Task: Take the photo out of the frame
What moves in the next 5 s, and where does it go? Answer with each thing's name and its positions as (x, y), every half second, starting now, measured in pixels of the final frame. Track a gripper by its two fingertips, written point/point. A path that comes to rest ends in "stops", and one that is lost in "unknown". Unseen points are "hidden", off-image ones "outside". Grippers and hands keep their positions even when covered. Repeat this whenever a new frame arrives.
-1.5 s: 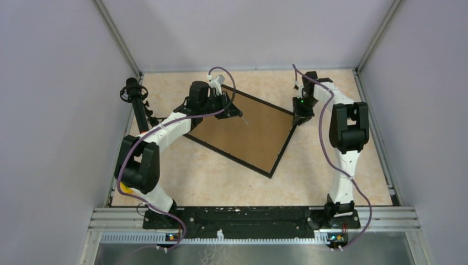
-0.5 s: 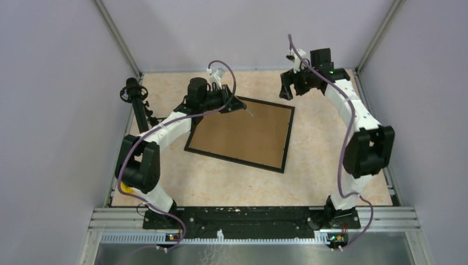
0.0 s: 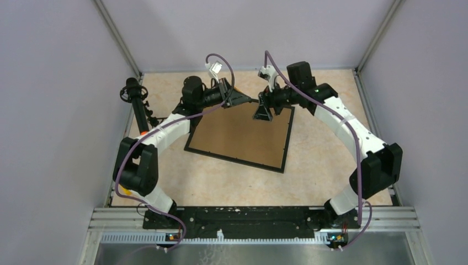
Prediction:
black picture frame with brown backing: (241, 130) (241, 130) (241, 130) (241, 130) (241, 130) (241, 130) (241, 130) (241, 130) (241, 130) (237, 131) (233, 137)
yellow-handled screwdriver: (247, 97) (251, 108) (255, 119) (258, 125) (259, 126) (260, 127) (262, 118) (263, 113) (263, 115) (260, 118) (258, 121)
robot's left gripper: (250, 98)/(250, 98) (251, 104)/(253, 104) (251, 117)/(255, 120) (254, 124)/(256, 125) (255, 126)/(255, 126) (255, 123)/(256, 123) (257, 116)/(258, 116) (261, 114)/(261, 113) (262, 115)/(263, 114) (258, 116)/(259, 116) (256, 120)/(257, 119)
robot's right gripper: (253, 116)/(259, 107) (255, 116)/(255, 116) (263, 129)/(263, 129) (266, 134)/(267, 134) (268, 134)/(268, 134) (268, 135)/(268, 134) (276, 126)/(285, 116) (295, 118)/(304, 118) (292, 113)/(300, 115) (284, 113)/(286, 113) (280, 116)/(282, 117)

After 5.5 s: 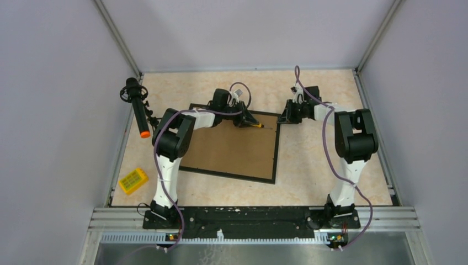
black picture frame with brown backing: (230, 142) (230, 142) (230, 142) (230, 142) (232, 145) (245, 159) (246, 161) (246, 161) (246, 160) (250, 152) (255, 144)
yellow-handled screwdriver: (258, 126) (260, 128) (260, 129) (260, 129) (262, 128) (271, 126) (272, 118) (263, 115) (257, 118) stops
robot's left gripper: (257, 124)/(258, 123) (259, 127)/(259, 126) (259, 128)/(259, 127) (260, 128)/(260, 126) (262, 126)/(262, 125) (272, 124)/(273, 124) (276, 120)/(277, 120) (257, 111)/(258, 111) (256, 117)/(257, 117) (253, 116)/(254, 115) (252, 115)/(253, 114)
robot's right gripper: (278, 123)/(280, 123) (279, 123)/(280, 123) (278, 123)/(280, 123) (279, 123)/(280, 123) (279, 123)/(280, 123) (280, 122)/(282, 122) (281, 123)/(286, 124) (283, 130)/(291, 129) (284, 133)/(288, 131) (287, 126)/(287, 126) (299, 129)/(306, 130)

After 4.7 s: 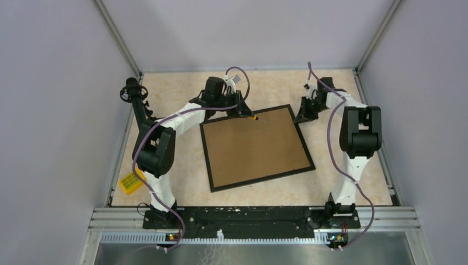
black picture frame with brown backing: (254, 146) (257, 143) (243, 145) stops
robot's right gripper: (297, 123)/(297, 123) (301, 137)/(308, 138) (288, 142)/(293, 144) (286, 124)/(292, 124) (284, 125)/(289, 125) (284, 126)/(289, 125) (285, 130)/(291, 130) (284, 129)/(289, 130) (287, 128)/(289, 129) (288, 129)/(290, 129) (291, 128)/(292, 129)

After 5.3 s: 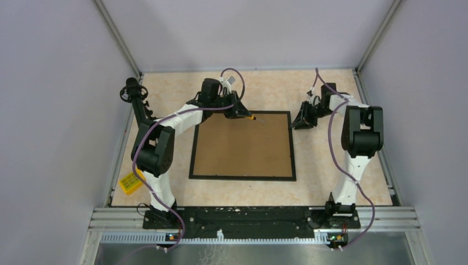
black picture frame with brown backing: (243, 145) (243, 145) (243, 145) (243, 145) (243, 145) (243, 145) (243, 145) (242, 143) (242, 140) (241, 136) (240, 133)
yellow-handled screwdriver: (252, 118) (252, 118) (252, 117) (252, 117) (252, 117) (252, 137) (247, 131) (247, 125) (250, 128) (253, 130) (256, 133)
robot's left gripper: (249, 115)/(251, 114) (250, 115)/(251, 114) (250, 114)/(251, 114) (250, 114)/(251, 114) (249, 114)/(250, 113) (248, 123)/(250, 122) (253, 139)/(254, 139) (224, 100)/(225, 99) (221, 101)/(223, 100) stops
robot's right gripper: (291, 127)/(294, 128) (286, 126)/(292, 126) (287, 129)/(295, 129) (290, 129)/(291, 129) (290, 129)/(290, 129) (286, 129)/(296, 131) (292, 150)/(301, 148) (270, 164)/(273, 152) (256, 179)/(257, 168) (245, 166)/(246, 163) (248, 157)/(250, 148)

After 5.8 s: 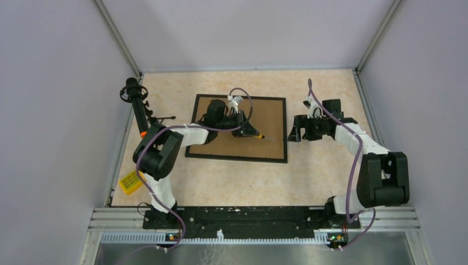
yellow-handled screwdriver: (262, 137) (266, 136) (269, 136) (270, 136) (271, 135) (274, 133) (275, 131) (273, 131) (273, 132) (276, 138) (275, 140)
robot's left gripper: (258, 133)/(259, 133) (264, 133)/(265, 133) (266, 134)/(267, 133) (267, 134)/(268, 133) (269, 133)/(270, 132) (276, 127)/(277, 126) (277, 127)/(278, 127) (275, 124)/(276, 124) (272, 127)/(274, 127) (269, 136)/(272, 135) (271, 139)/(273, 138)
robot's right gripper: (289, 139)/(302, 137) (288, 141)/(295, 143) (287, 140)/(290, 141) (287, 141)/(287, 141) (287, 140)/(287, 140) (287, 140)/(287, 140) (286, 140)/(289, 141) (273, 133)/(280, 125) (274, 138)/(274, 137) (279, 144)/(280, 143) (277, 147)/(277, 146)

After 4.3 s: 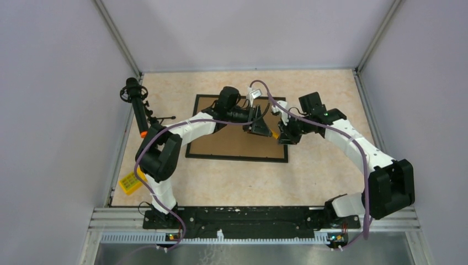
robot's left gripper: (269, 135)/(272, 134) (269, 138)/(272, 137) (273, 142)/(274, 141) (270, 138)/(271, 138) (261, 134)/(262, 133) (266, 138)/(267, 138) (268, 137)/(269, 136) (269, 137)/(270, 136) (270, 137)/(271, 136) (275, 136)/(276, 135) (268, 126)/(270, 126)
robot's right gripper: (279, 141)/(279, 140) (278, 145)/(279, 145) (277, 145)/(277, 144) (276, 146)/(280, 137) (290, 140)/(297, 139) (285, 142)/(289, 143) (286, 141)/(287, 142) (286, 141)/(287, 142) (286, 142)/(287, 142) (287, 141)/(288, 142) (287, 133)/(294, 133)

